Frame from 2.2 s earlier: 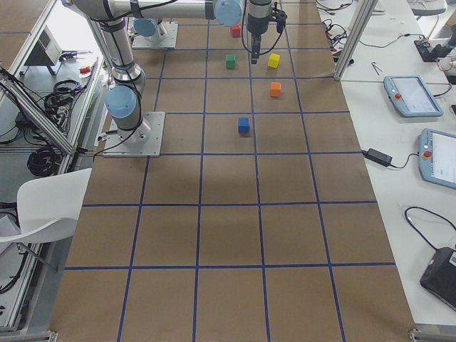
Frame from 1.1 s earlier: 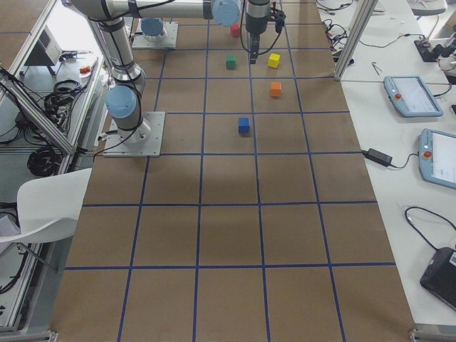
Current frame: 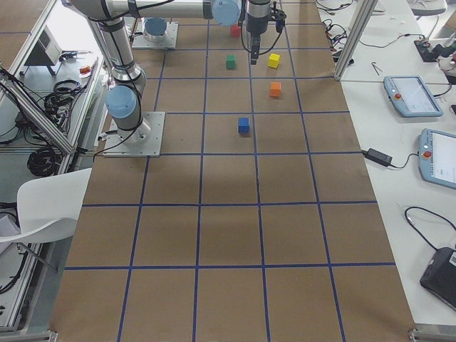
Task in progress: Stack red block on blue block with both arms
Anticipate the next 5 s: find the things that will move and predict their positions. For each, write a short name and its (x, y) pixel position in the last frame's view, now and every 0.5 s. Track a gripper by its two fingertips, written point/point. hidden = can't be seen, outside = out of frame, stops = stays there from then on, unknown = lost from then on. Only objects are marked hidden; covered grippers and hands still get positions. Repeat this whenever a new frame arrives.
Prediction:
red block: (236, 31) (236, 31) (236, 31) hidden hidden (251, 53) (246, 64) (240, 78) (239, 82) stops
robot's left gripper: (234, 21)/(238, 29) (233, 28)/(238, 36) (236, 28)/(239, 33) (250, 19)/(252, 24) (257, 29)/(259, 34) (248, 59)/(249, 65) (241, 76)/(241, 82) (242, 75)/(242, 84) (254, 50)/(257, 60) (258, 16)/(263, 24) outside
robot's right gripper: (254, 50)/(254, 64) (254, 50)/(254, 64) (254, 50)/(254, 64) (254, 50)/(254, 64) (254, 50)/(254, 64) (253, 50)/(253, 65) (253, 50)/(253, 64) (253, 50)/(253, 64) (248, 52)/(247, 66) (241, 54)/(238, 66) (237, 63)/(234, 75)

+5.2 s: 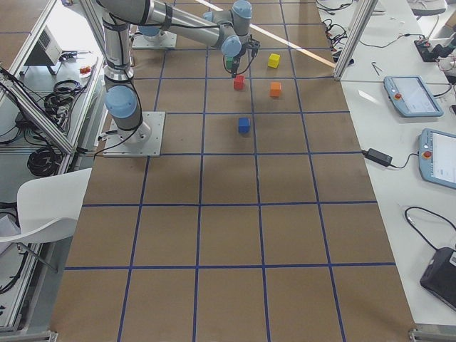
red block: (239, 82) (239, 82) (239, 82) (239, 82) (239, 82) (241, 84) (244, 86) (247, 100) (248, 111) (248, 113) (247, 116)
robot's right gripper: (237, 66)/(234, 77) (239, 71)/(236, 82) (240, 75)/(237, 86) (239, 78)/(236, 89) (240, 80)/(238, 89) (242, 80)/(241, 87) (245, 83)/(244, 90) (249, 101)/(249, 109) (249, 111)/(249, 119) (247, 115)/(248, 123) (248, 116)/(248, 124)

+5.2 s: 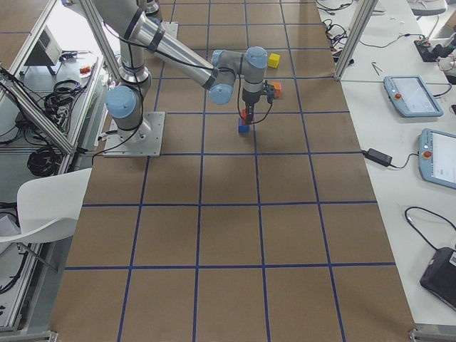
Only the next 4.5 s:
robot's right gripper: (248, 116)/(248, 124) (247, 115)/(247, 124) (246, 115)/(247, 124) (246, 116)/(246, 124) (247, 114)/(247, 125) (257, 102)/(258, 115) (264, 60)/(264, 74) (257, 43)/(257, 56) stops

